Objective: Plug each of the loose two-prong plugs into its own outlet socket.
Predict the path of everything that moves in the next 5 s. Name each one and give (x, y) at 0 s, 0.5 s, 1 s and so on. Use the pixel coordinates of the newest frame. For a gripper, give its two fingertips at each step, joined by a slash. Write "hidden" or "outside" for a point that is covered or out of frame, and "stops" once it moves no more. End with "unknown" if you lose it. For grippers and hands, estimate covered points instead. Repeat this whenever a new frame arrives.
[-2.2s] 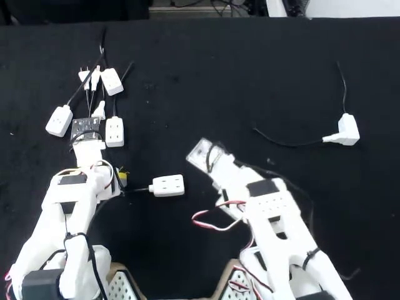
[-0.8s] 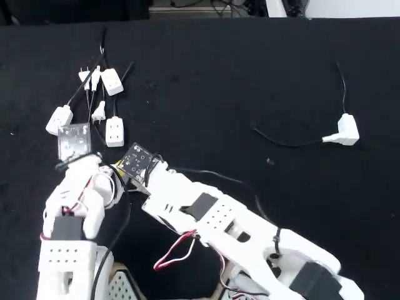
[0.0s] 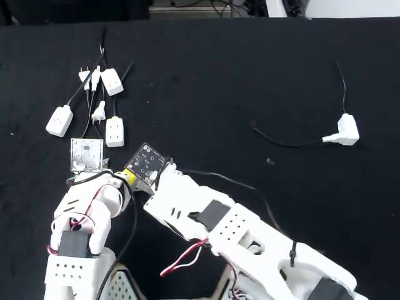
left gripper: (134, 164)/(107, 160) (139, 157)/(106, 157) (139, 156)/(106, 156) (139, 156)/(106, 156) (139, 156)/(106, 156) (139, 155)/(106, 156) (132, 157)/(99, 160) (128, 156)/(94, 161) (120, 155)/(87, 162) (114, 154)/(82, 163) (114, 154)/(82, 163)
right gripper: (138, 189)/(143, 181) (144, 189)/(150, 179) (144, 189)/(151, 178) (144, 189)/(152, 178) (145, 188)/(152, 178) (145, 187)/(152, 177) (154, 184)/(161, 174) (171, 191)/(178, 182) (164, 200)/(169, 191) (157, 204)/(162, 195) (153, 199)/(158, 190)

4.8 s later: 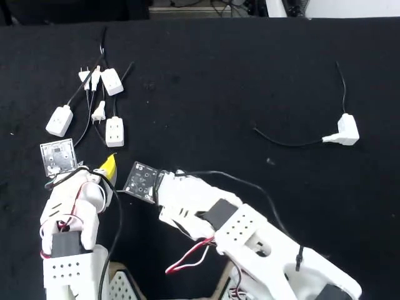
left gripper: (114, 154)/(82, 163) (114, 154)/(82, 163) (114, 154)/(82, 163) (117, 154)/(85, 162) (128, 158)/(97, 160) (135, 165)/(107, 160) (139, 167)/(109, 160) (141, 159)/(108, 159) stops
right gripper: (154, 201)/(159, 191) (152, 196)/(157, 187) (152, 192)/(157, 184) (149, 189)/(154, 180) (138, 188)/(144, 179) (135, 189)/(141, 180) (137, 190)/(143, 182) (140, 192)/(147, 182) (142, 192)/(148, 182) (143, 191)/(150, 180) (146, 189)/(153, 179)

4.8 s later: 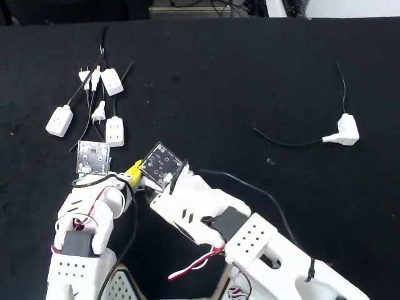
white two-prong plug: (150, 184) (152, 185) (159, 182) hidden hidden hidden hidden (178, 178) stops
left gripper: (143, 160)/(111, 160) (139, 161)/(107, 161) (128, 159)/(96, 163) (133, 164)/(103, 164) (145, 171)/(118, 168) (147, 182)/(121, 178) (149, 188)/(124, 184) (147, 187)/(122, 183) stops
right gripper: (146, 189)/(152, 178) (148, 190)/(154, 179) (158, 188)/(165, 178) (167, 189)/(175, 181) (173, 197)/(180, 190) (176, 189)/(184, 183) (176, 183)/(184, 177) stops

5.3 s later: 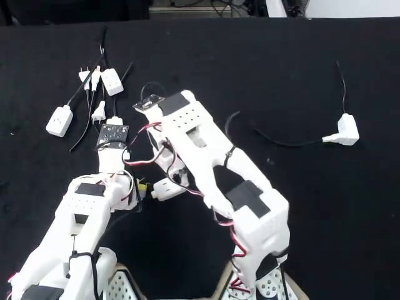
white two-prong plug: (180, 177) (179, 177) (177, 177) (177, 178) (177, 181) (173, 181) (170, 186) (173, 185) (203, 158) (302, 127) (327, 112)
white outlet socket with black cord: (169, 188) (169, 188) (169, 188) (169, 188) (169, 188) (168, 186) (168, 189) (171, 186) (200, 159) (299, 126) (326, 111)
left gripper: (146, 185)/(119, 182) (146, 185)/(119, 182) (146, 185)/(119, 182) (146, 185)/(119, 182) (146, 185)/(119, 182) (98, 168)/(73, 176) (68, 164)/(46, 178) (60, 166)/(40, 181) (60, 166)/(40, 181) stops
right gripper: (175, 180)/(185, 174) (174, 180)/(184, 174) (172, 180)/(182, 174) (172, 180)/(182, 175) (173, 183)/(182, 178) (170, 185)/(178, 177) (169, 191)/(173, 181) (171, 190)/(174, 180) (199, 162)/(207, 154) (298, 126)/(309, 126) (322, 111)/(333, 113)

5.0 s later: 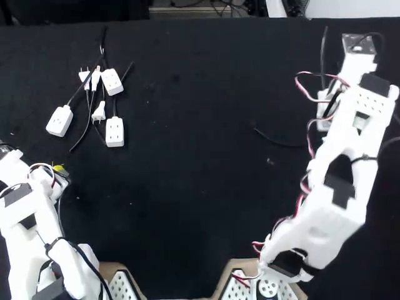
white two-prong plug: (327, 112) (325, 114) (318, 120) (310, 127) (306, 131) stops
white outlet socket with black cord: (326, 111) (324, 112) (321, 116) (317, 119) stops
white outlet socket with black cord: (114, 132) (114, 132) (114, 132) (114, 132) (114, 132) (114, 132) (114, 132) (114, 132) (114, 132) (111, 132) (105, 142)
left gripper: (63, 165)/(42, 180) (64, 164)/(43, 179) (64, 164)/(43, 179) (64, 164)/(43, 179) (67, 162)/(45, 176) (74, 157)/(51, 169) (83, 141)/(58, 150) (111, 127)/(85, 132) (130, 121)/(103, 124) (123, 127)/(102, 129) (117, 135)/(96, 136)
right gripper: (322, 111)/(333, 113) (320, 112)/(331, 114) (321, 104)/(337, 106) (322, 95)/(344, 98) (296, 105)/(320, 106) (230, 144)/(252, 139) (189, 167)/(211, 158) stops

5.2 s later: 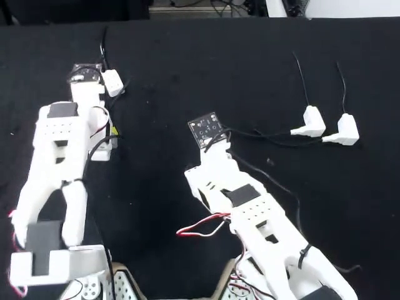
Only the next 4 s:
white outlet socket with black cord: (102, 146) (98, 182) (107, 198) (106, 197) (112, 196) (130, 195) (142, 196) (151, 198) (160, 201)
left gripper: (115, 138)/(93, 139) (113, 177)/(91, 173) (126, 199)/(100, 190) (82, 179)/(58, 177) (101, 193)/(82, 190) (124, 193)/(107, 190) (135, 189)/(118, 187) (137, 183)/(120, 182) (140, 177)/(121, 177)
right gripper: (189, 167)/(211, 159) (189, 167)/(211, 159) (189, 167)/(211, 159) (190, 168)/(212, 160) (193, 167)/(215, 159) (202, 162)/(225, 156) (206, 161)/(229, 154) stops

